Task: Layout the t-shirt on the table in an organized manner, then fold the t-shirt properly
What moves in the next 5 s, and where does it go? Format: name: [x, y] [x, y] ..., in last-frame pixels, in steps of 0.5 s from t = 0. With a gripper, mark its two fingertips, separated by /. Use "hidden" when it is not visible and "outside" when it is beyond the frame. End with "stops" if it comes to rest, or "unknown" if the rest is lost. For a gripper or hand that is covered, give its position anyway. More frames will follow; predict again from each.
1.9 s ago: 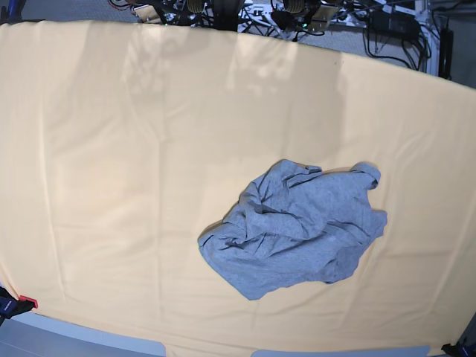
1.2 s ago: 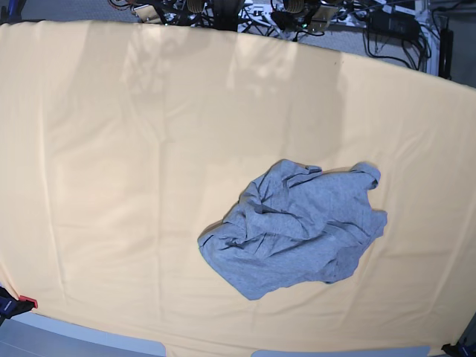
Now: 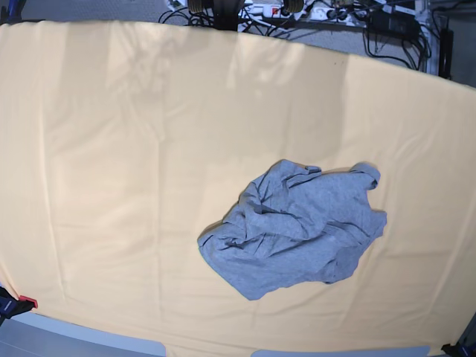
blue-grey t-shirt: [295, 228] [295, 228] [295, 228] [295, 228] [295, 228] [295, 228] [295, 228] [295, 228] [296, 229] [304, 230] [315, 228]
robot's left gripper: outside outside outside [340, 58]/[339, 58] [358, 147]/[358, 147] [363, 196]/[339, 185] [364, 209]/[343, 191] [368, 201]/[347, 184] [362, 191]/[361, 190] [417, 198]/[416, 197] [450, 211]/[450, 210]
robot's right gripper: outside outside outside [111, 18]/[110, 18] [105, 69]/[104, 69] [107, 65]/[106, 66] [107, 65]/[106, 65] [107, 66]/[106, 67] [142, 66]/[141, 67] [180, 109]/[174, 115] [259, 124]/[243, 144]

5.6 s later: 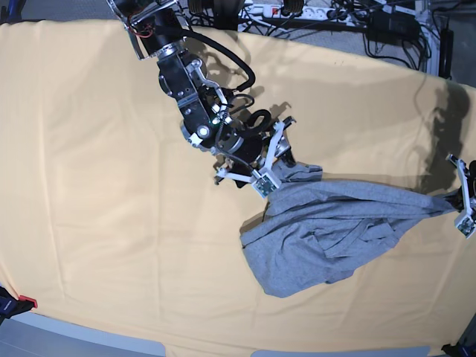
blue-grey t-shirt: [329, 225] [314, 225] [300, 225] [268, 219] [250, 197] [248, 162] [247, 133] stops
robot's left gripper: [457, 207]/[457, 206] [455, 207]/[454, 206] [431, 196]/[430, 195] [410, 220]/[409, 219] [390, 195]/[390, 194] [368, 94]/[367, 93] [369, 88]/[364, 60] [362, 143]/[352, 105] [311, 133]/[298, 103] [300, 126]/[300, 126] [300, 142]/[289, 118]
robot's right gripper: [294, 168]/[275, 182] [277, 166]/[275, 168] [189, 210]/[186, 212] [97, 226]/[95, 228] [97, 159]/[95, 162] [132, 49]/[131, 52] [142, 33]/[138, 44] [145, 27]/[134, 54] [145, 45]/[132, 72] [145, 46]/[132, 72] [147, 50]/[134, 77]

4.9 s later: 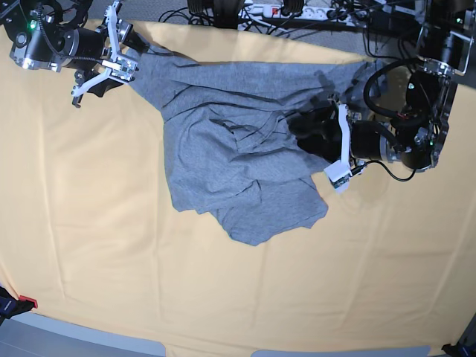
blue-grey t-shirt: [249, 132] [250, 134] [254, 139] [297, 140] [355, 143] [381, 145] [385, 146] [385, 146] [385, 146] [375, 148] [352, 154]
robot's left gripper: [301, 141]/[295, 127] [279, 124]/[278, 122] [319, 170]/[318, 168] [399, 179]/[398, 177] [469, 188]/[467, 187] outside [468, 189]/[448, 184] [432, 185]/[413, 178] [430, 187]/[411, 180] [427, 190]/[409, 183] [424, 191]/[407, 183]
robot's right gripper: [147, 50]/[134, 77] [147, 50]/[134, 77] [148, 51]/[136, 78] [155, 60]/[142, 88] [165, 109]/[148, 137] [175, 109]/[159, 139] [239, 125]/[224, 152] [306, 148]/[290, 175] [331, 168]/[314, 189] [317, 210]/[316, 212] [214, 220]/[213, 221]

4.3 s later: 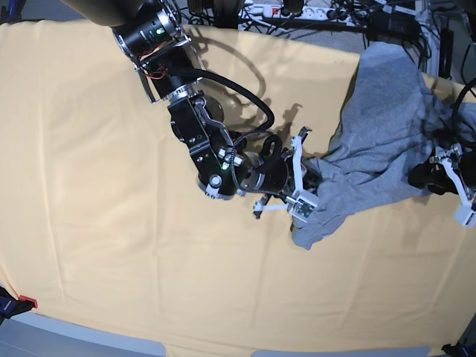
blue-grey t-shirt: [385, 146] [361, 151] [320, 161] [267, 170] [237, 170] [234, 177] [231, 182] [229, 183] [229, 183] [229, 183] [243, 192]
robot's left gripper: [430, 188]/[412, 181] [426, 191]/[408, 183] [422, 192]/[405, 182] [418, 191]/[401, 181] [415, 189]/[400, 179] [415, 188]/[400, 178] [413, 190]/[398, 180] [391, 187]/[378, 172] [314, 195]/[298, 174] [295, 218]/[283, 206] [297, 234]/[296, 233]
robot's right gripper: [322, 181]/[321, 182] [260, 202]/[259, 203] [137, 251]/[136, 252] [45, 266]/[43, 266] [93, 244]/[91, 245] [163, 274]/[162, 275] [95, 335]/[80, 334] [125, 313]/[110, 316] [167, 276]/[157, 282] [176, 231]/[166, 238] [177, 236]/[166, 246]

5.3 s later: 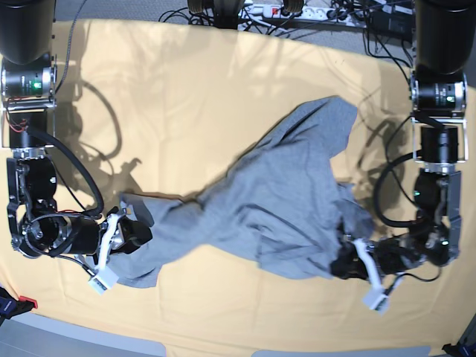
blue-grey t-shirt: [264, 204] [272, 205] [279, 206] [287, 208] [287, 208] [287, 208] [287, 208] [287, 208] [283, 208] [262, 194] [232, 168]
robot's left gripper: [333, 269]/[332, 268] [413, 273]/[412, 273] [442, 272]/[431, 272] [436, 266]/[412, 266] [435, 267]/[411, 267] [434, 265]/[410, 265] [434, 265]/[409, 265] [433, 265]/[409, 265] [427, 267]/[403, 266] [416, 269]/[393, 268] [410, 268]/[387, 266]
robot's right gripper: [156, 236]/[145, 245] [154, 228]/[145, 236] [205, 188]/[199, 197] [205, 189]/[187, 199] [224, 186]/[205, 197] [217, 212]/[205, 221] [225, 196]/[206, 202] [237, 199]/[220, 206] [208, 199]/[207, 201] [145, 162]/[143, 164] [85, 118]/[83, 120]

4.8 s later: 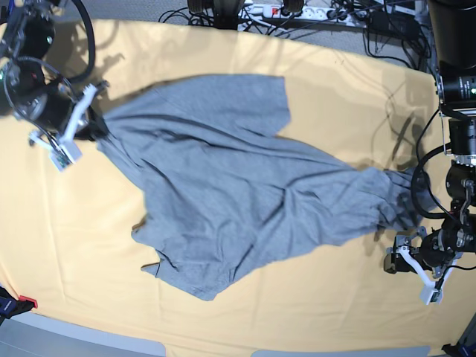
blue-grey t-shirt: [246, 180] [210, 150] [210, 150] [210, 150] [210, 151] [213, 154] [222, 162] [226, 166] [229, 169] [227, 165] [227, 165]
robot's left gripper: [411, 268]/[388, 266] [394, 260]/[373, 255] [339, 233]/[328, 220] [324, 179]/[312, 162] [314, 182]/[313, 182] [326, 223]/[326, 222] [373, 278]/[373, 278] [390, 296]/[389, 295] [424, 309]/[408, 307] [447, 278]/[419, 274] [424, 226]/[407, 218]
robot's right gripper: [109, 137]/[107, 139] [70, 97]/[67, 98] [75, 103]/[73, 104] [76, 104]/[73, 105] [76, 104]/[73, 105] [76, 104]/[74, 105] [76, 104]/[74, 105] [76, 104]/[74, 105] [76, 103]/[74, 105] [77, 107]/[75, 108] [77, 109]/[75, 110]

